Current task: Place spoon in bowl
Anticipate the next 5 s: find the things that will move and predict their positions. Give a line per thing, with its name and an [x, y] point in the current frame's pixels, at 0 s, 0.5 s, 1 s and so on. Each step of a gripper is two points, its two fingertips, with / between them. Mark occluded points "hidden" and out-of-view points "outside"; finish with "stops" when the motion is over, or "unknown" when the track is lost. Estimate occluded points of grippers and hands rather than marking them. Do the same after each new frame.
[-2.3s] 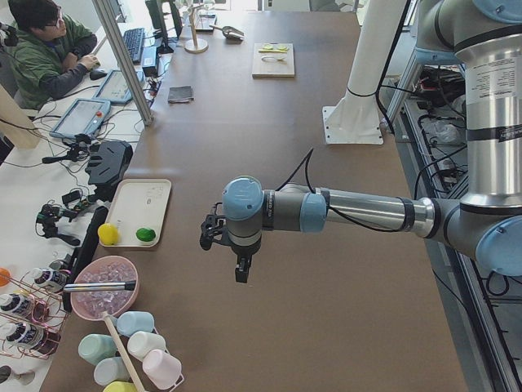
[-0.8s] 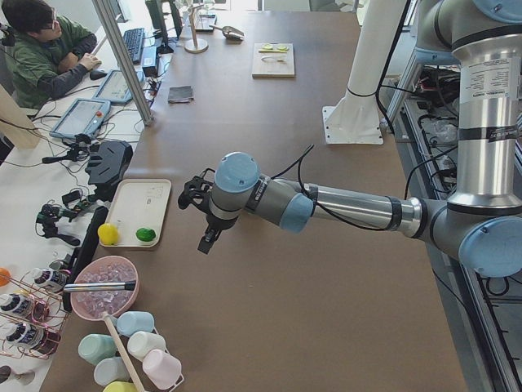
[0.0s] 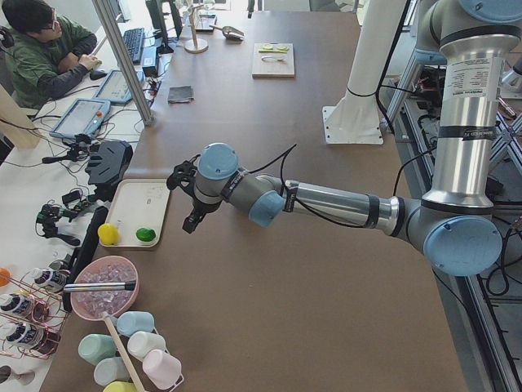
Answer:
green bowl: hidden hidden hidden hidden [246, 189] hidden hidden hidden [242, 148] [247, 135] [252, 122]
left gripper: [186, 233]/[188, 229] [187, 232]/[191, 228] [192, 232]/[196, 227] [204, 233]/[207, 228] [215, 234]/[217, 229] [229, 224]/[232, 220] [233, 208]/[236, 204] [234, 191]/[237, 188] [235, 175]/[238, 171] [242, 156]/[245, 153] [249, 137]/[252, 134]
right gripper: [250, 17]/[251, 16] [256, 36]/[257, 35] [260, 48]/[261, 47] stops

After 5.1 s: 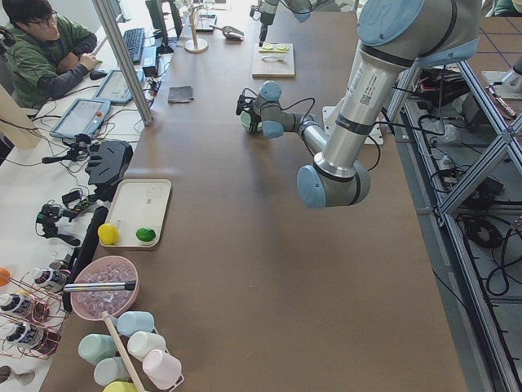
white spoon: [275, 58] [275, 58] [275, 58] [275, 58] [275, 58] [271, 61] [265, 67] [260, 78] [258, 96] [255, 114] [252, 116]
left gripper: [250, 134]/[253, 131] [241, 156]/[243, 153] [231, 177]/[234, 174] [222, 199]/[224, 196] [221, 198]/[224, 195] [220, 197]/[222, 194] stops
right gripper: [260, 47]/[262, 45] [262, 51]/[264, 49] [264, 55]/[266, 53] [266, 59]/[267, 57] [266, 59]/[268, 57] [262, 62]/[263, 60] [255, 67]/[257, 66] [250, 76]/[252, 75] [248, 91]/[251, 90] [246, 105]/[249, 105] [244, 103]/[246, 101]

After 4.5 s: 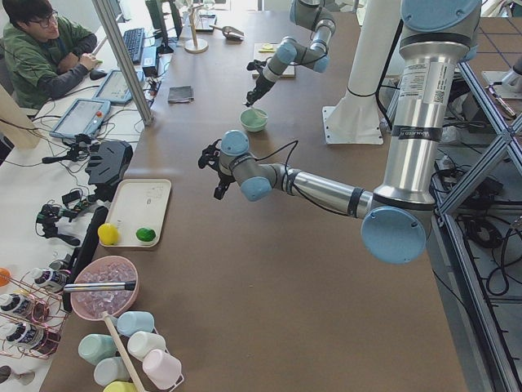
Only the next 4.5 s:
left gripper: [217, 199]/[219, 196] [217, 199]/[219, 196] [215, 210]/[218, 207] [208, 241]/[213, 237] [201, 272]/[208, 268] [205, 300]/[212, 296] [223, 317]/[229, 312] [223, 313]/[230, 308] [223, 308]/[230, 303] [223, 306]/[230, 301]

